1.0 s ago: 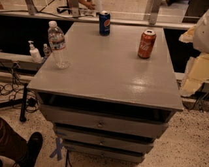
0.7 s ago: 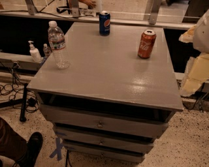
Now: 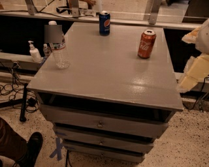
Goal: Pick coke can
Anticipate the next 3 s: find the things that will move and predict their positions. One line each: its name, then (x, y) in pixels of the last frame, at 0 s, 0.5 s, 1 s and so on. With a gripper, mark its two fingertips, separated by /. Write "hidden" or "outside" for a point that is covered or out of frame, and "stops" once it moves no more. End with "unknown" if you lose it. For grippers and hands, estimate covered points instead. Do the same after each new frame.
red Coca-Cola can: (147, 44) (147, 44) (147, 44) (147, 44) (147, 44) (144, 44) (141, 44)
robot gripper: (179, 90)/(183, 39) (170, 76)/(182, 36) (160, 63)/(181, 33) (150, 59)/(172, 35) (139, 55)/(162, 36) (136, 52)/(151, 38) (132, 49)/(139, 39)

